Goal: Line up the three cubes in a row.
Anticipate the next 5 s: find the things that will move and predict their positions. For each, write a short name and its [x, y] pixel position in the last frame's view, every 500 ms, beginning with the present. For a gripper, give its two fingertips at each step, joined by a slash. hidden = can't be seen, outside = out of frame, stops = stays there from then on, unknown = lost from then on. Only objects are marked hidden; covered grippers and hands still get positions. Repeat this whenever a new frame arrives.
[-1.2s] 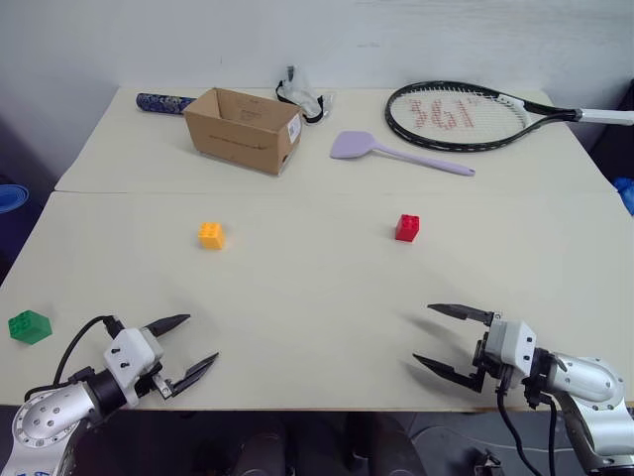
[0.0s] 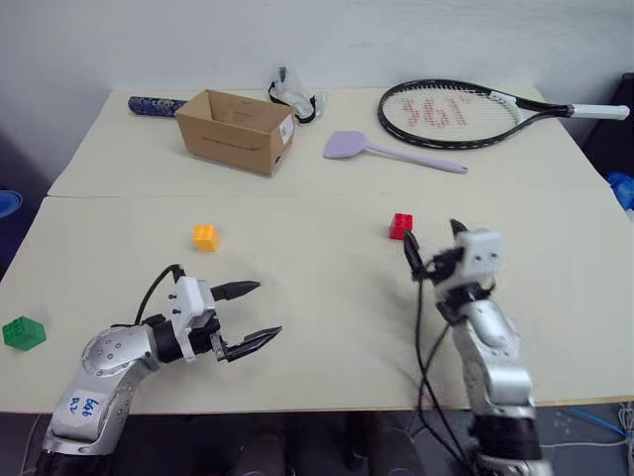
red block: [401, 226] [396, 226] [383, 246] [367, 289] [359, 313] stops
green block: [24, 333] [19, 338] [18, 338] [18, 337] [20, 335] [21, 335] [24, 331] [24, 330] [25, 327] [112, 310] [264, 299]
left gripper: [261, 284]/[282, 326] [259, 284]/[281, 326] [256, 286]/[280, 328] [254, 286]/[277, 328] [239, 290]/[262, 331] [170, 314]/[203, 341] [0, 389]/[34, 377] [0, 352]/[41, 344] [1, 324]/[44, 318] [99, 304]/[119, 311] [261, 285]/[263, 309]
right gripper: [452, 219]/[406, 230] [414, 210]/[380, 213] [386, 229]/[372, 240] [361, 270]/[360, 293] [353, 292]/[357, 320] [378, 272]/[379, 322] [416, 260]/[402, 315] [411, 276]/[401, 334] [409, 295]/[400, 353] [433, 319]/[421, 372] [469, 329]/[453, 379]

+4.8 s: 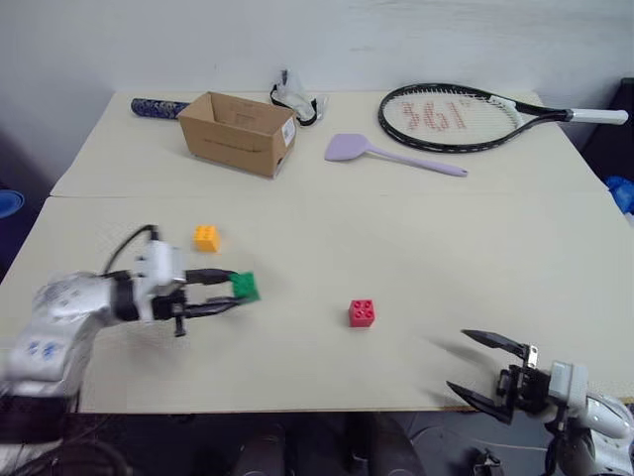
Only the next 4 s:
green block: [245, 288] [292, 316] [298, 311] [296, 311] [302, 310] [293, 313] stops
yellow block: [206, 238] [209, 237] [213, 235] [211, 237] [219, 234] [206, 238] [210, 235] [212, 251] [226, 310]
left gripper: [239, 274]/[245, 299] [294, 302]/[291, 324] [293, 296]/[291, 322] [235, 287]/[239, 325] [93, 301]/[139, 316] [189, 208]/[227, 213] [197, 230]/[223, 230] [207, 240]/[224, 256] [233, 299]/[233, 322]
right gripper: [461, 330]/[446, 381] [480, 328]/[463, 377] [460, 320]/[448, 374] [439, 303]/[429, 360] [420, 244]/[401, 301] [405, 244]/[384, 298] [410, 242]/[383, 291] [416, 253]/[394, 305] [415, 263]/[399, 317]

